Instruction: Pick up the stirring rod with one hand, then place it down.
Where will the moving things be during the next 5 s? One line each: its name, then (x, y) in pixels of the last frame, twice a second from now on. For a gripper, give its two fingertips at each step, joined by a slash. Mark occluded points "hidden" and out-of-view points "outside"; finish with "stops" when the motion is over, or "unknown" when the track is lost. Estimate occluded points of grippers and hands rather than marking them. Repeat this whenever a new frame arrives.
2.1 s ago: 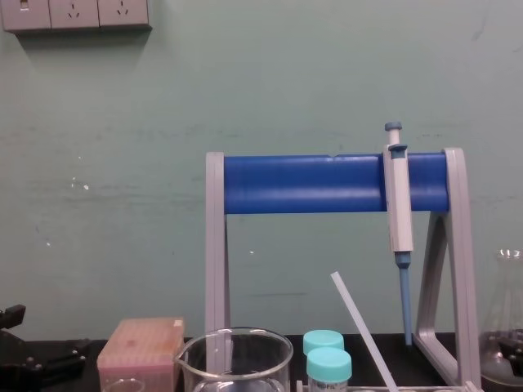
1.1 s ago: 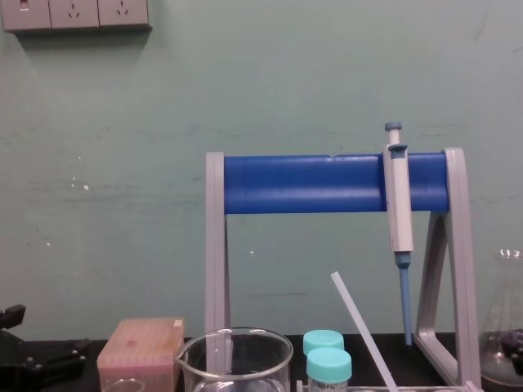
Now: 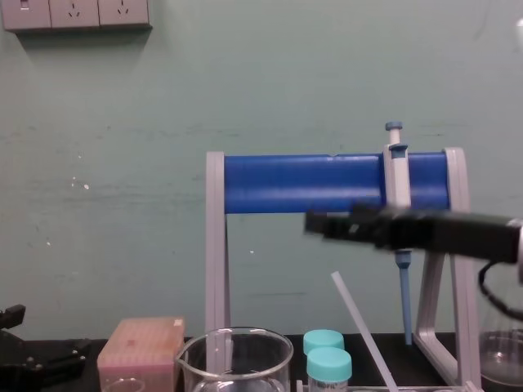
white stirring rod: (385, 372) (385, 372) (385, 372) (385, 372) (385, 372) (385, 361) (388, 310) (395, 241) (426, 138) (432, 136) (433, 141)
right black gripper: (309, 223)/(354, 212) (299, 308)/(344, 286) (302, 325)/(347, 301) (303, 322)/(342, 302) (314, 315)/(333, 305) (326, 299)/(332, 295) (338, 235)/(344, 231) (356, 156)/(362, 153) (396, 48)/(403, 47) (402, 45)/(409, 43) (401, 50)/(408, 49)

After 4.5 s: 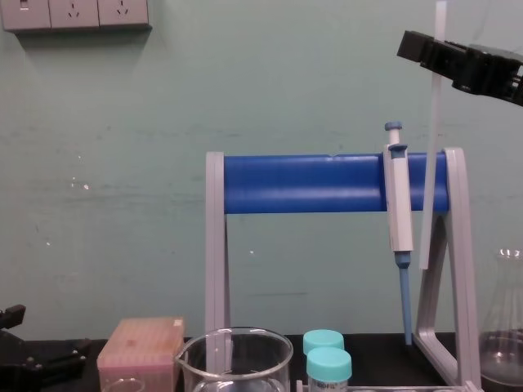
white stirring rod: (432, 136) (433, 141) (432, 147) (431, 154) (433, 160) (433, 164) (433, 172) (431, 178) (428, 208) (421, 266) (412, 309)
right black gripper: (402, 45)/(409, 43) (401, 50)/(408, 49) (399, 57)/(406, 56) (397, 64)/(404, 62) (399, 69)/(405, 68) (398, 73)/(404, 72) (397, 82)/(404, 80) (395, 88)/(401, 86) (388, 120)/(395, 118) (378, 180)/(385, 177) (368, 226)/(374, 223)

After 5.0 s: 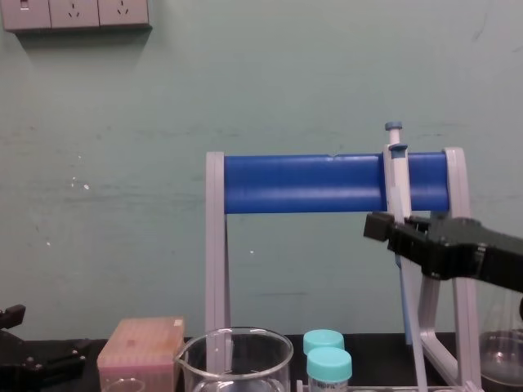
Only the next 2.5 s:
white stirring rod: (412, 309) (410, 344) (411, 361) (404, 364) (396, 368) (389, 372)
right black gripper: (368, 226)/(374, 223) (366, 268)/(373, 264) (365, 289)/(373, 285) (372, 276)/(392, 269) (378, 264)/(411, 254) (385, 251)/(431, 238)

